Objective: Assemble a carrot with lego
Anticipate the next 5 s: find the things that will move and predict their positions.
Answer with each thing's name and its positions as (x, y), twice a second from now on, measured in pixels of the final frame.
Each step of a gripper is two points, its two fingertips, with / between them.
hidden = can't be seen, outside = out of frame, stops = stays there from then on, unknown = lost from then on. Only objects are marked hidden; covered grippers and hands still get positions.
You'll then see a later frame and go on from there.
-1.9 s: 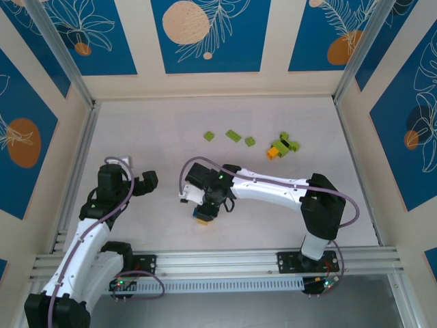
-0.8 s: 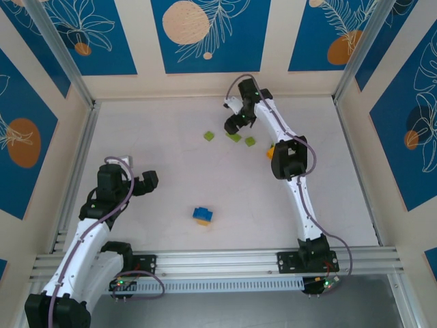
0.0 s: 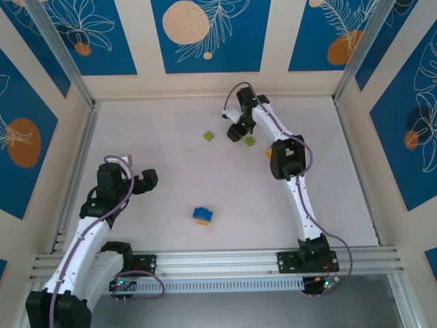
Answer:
long green lego brick: (234, 136) (227, 141) (218, 168) (208, 201) (204, 209) (203, 210) (202, 212) (201, 214) stops
robot's right gripper: (232, 138)/(238, 132) (227, 142)/(231, 138) (217, 172)/(220, 166) (210, 211)/(213, 205) (205, 211)/(208, 205) (204, 213)/(207, 207) (203, 215)/(205, 209) (204, 215)/(206, 209) (204, 216)/(206, 210) (205, 219)/(206, 211) (208, 225)/(208, 207)

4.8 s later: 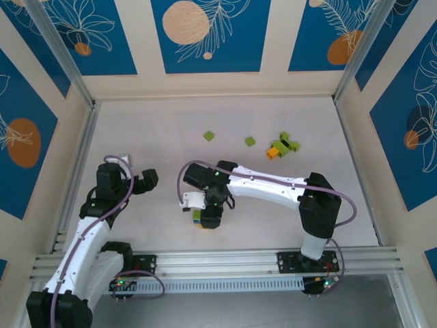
small green lego brick: (250, 141) hidden (250, 141) (250, 141) (250, 142) (250, 142) (248, 143) (245, 145) (241, 144) (241, 145) (241, 148)
robot's left gripper: (131, 178)/(153, 173) (144, 176)/(163, 174) (149, 173)/(166, 176) (152, 175)/(168, 177) (152, 175)/(169, 177) (169, 179)/(184, 187) (187, 187)/(198, 203) (207, 209)/(212, 234) (203, 200)/(212, 225) (204, 205)/(212, 228) (203, 202)/(212, 223)
robot's right gripper: (209, 224)/(209, 209) (208, 191)/(214, 171) (245, 126)/(260, 121) (243, 138)/(255, 135) (245, 142)/(254, 140) (246, 143)/(253, 140) (246, 143)/(252, 142) (243, 148)/(248, 147) (238, 147)/(243, 145) (238, 148)/(242, 146) (239, 151)/(243, 150)

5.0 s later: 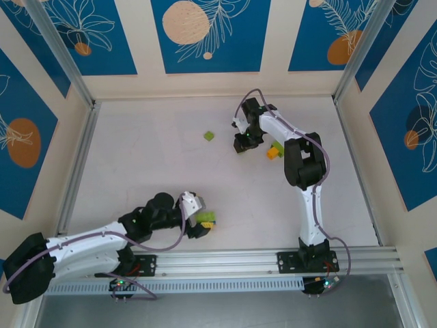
small green lego brick: (241, 148) (241, 147) (239, 148) (236, 149) (238, 155) (236, 173) (228, 192) (217, 207) (211, 213) stops
robot's left gripper: (203, 202)/(212, 223) (201, 209)/(210, 230) (199, 206)/(209, 228) (201, 207)/(209, 227) (201, 205)/(209, 224) (203, 209)/(208, 222) (204, 209)/(209, 222) (205, 212)/(208, 222) stops
robot's right gripper: (238, 151)/(243, 149) (239, 148)/(243, 147) (236, 150)/(241, 148) (233, 151)/(238, 149) (236, 154)/(241, 152) (240, 170)/(245, 168) (226, 195)/(231, 193) (216, 208)/(222, 207) (212, 215)/(218, 213) stops

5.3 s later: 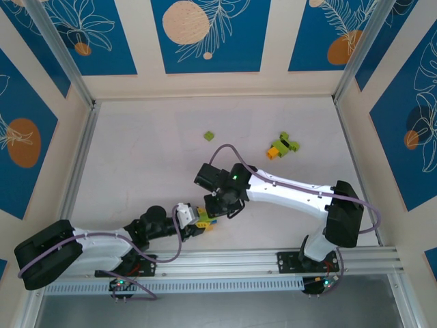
small green lego brick: (212, 213) (212, 213) (213, 214) (213, 214) (213, 214) (213, 213) (214, 213) (215, 212) (214, 209) (213, 205) (209, 203)
robot's left gripper: (206, 213)/(209, 221) (206, 214)/(209, 221) (206, 213)/(209, 221) (207, 213)/(209, 221) (207, 213)/(209, 221) (207, 213)/(209, 221) (203, 206)/(212, 230) stops
robot's right gripper: (214, 213)/(220, 211) (214, 213)/(220, 212) (214, 214)/(220, 213) (215, 214)/(222, 213) (214, 215)/(222, 213) (212, 211)/(230, 205) (227, 220)/(245, 215) (226, 222)/(243, 218) (227, 216)/(244, 213) (227, 210)/(243, 206) (222, 204)/(238, 200)

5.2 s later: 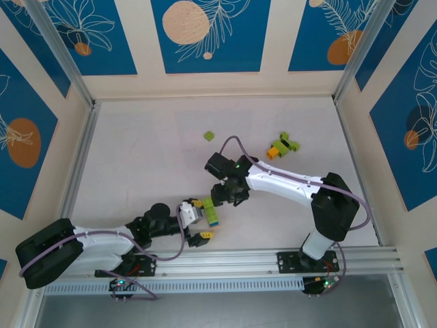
robot's left gripper: (205, 207)/(213, 231) (203, 205)/(212, 228) (202, 204)/(212, 227) (200, 200)/(212, 223) (198, 198)/(210, 220) (203, 200)/(213, 222) (206, 196)/(215, 219) stops
robot's right gripper: (219, 201)/(235, 197) (212, 198)/(227, 193) (211, 195)/(226, 190) (206, 194)/(221, 189) (201, 194)/(216, 188) (205, 152)/(224, 147) (206, 136)/(220, 130) (204, 137)/(215, 127) (205, 139)/(214, 131) stops

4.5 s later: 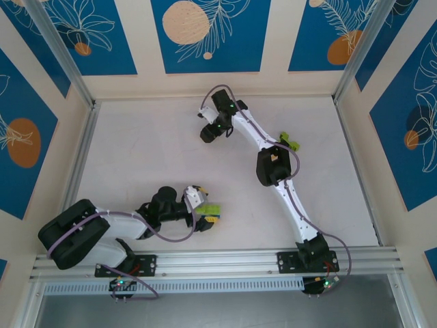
small green lego brick: hidden hidden hidden hidden hidden (226, 201) (227, 203) (224, 204) (218, 204) stops
robot's left gripper: (207, 194)/(216, 216) (207, 194)/(216, 216) (208, 194)/(216, 216) (207, 195)/(216, 216) (207, 194)/(216, 216) (206, 193)/(215, 214) (208, 200)/(213, 215) (209, 202)/(212, 213) stops
robot's right gripper: (204, 138)/(213, 130) (206, 140)/(213, 133) (206, 139)/(211, 134) (213, 141)/(218, 138) (227, 174)/(233, 172) (228, 199)/(236, 197) (231, 202)/(238, 200) (225, 202)/(233, 200) (220, 202)/(227, 200) stops

